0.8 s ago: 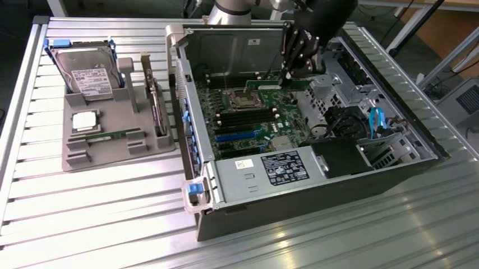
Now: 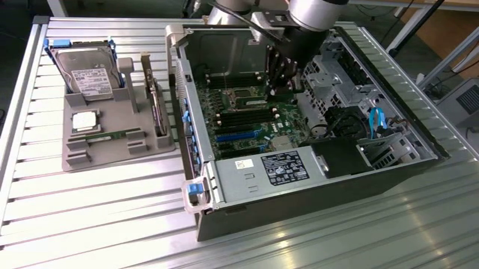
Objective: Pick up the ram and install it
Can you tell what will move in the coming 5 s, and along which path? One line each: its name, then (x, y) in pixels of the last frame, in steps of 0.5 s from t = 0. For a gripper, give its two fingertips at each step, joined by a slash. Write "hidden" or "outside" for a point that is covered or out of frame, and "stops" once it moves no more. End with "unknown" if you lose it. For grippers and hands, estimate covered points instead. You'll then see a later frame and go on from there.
green RAM stick: (263, 101) (256, 106) (251, 111) (250, 114) (249, 117) stops
black robot gripper: (268, 100)/(267, 97) (260, 106)/(260, 103) (255, 110)/(255, 107) (254, 113)/(253, 110) (253, 115)/(252, 112) (255, 116)/(254, 113) (255, 113)/(254, 108) (262, 109)/(260, 102) (277, 105)/(275, 99) (285, 103)/(285, 100) (279, 109)/(278, 106)

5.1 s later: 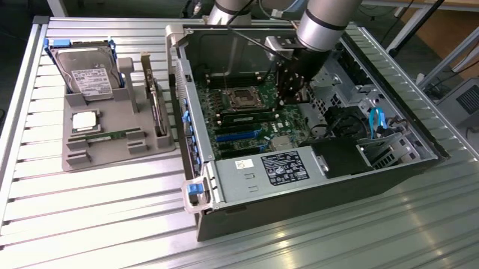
black robot gripper: (278, 111)/(277, 108) (268, 113)/(267, 110) (259, 114)/(258, 111) (251, 114)/(251, 111) (244, 114)/(243, 111) (250, 109)/(249, 106) (265, 101)/(264, 98) (279, 93)/(279, 90) (292, 85)/(291, 82) stops

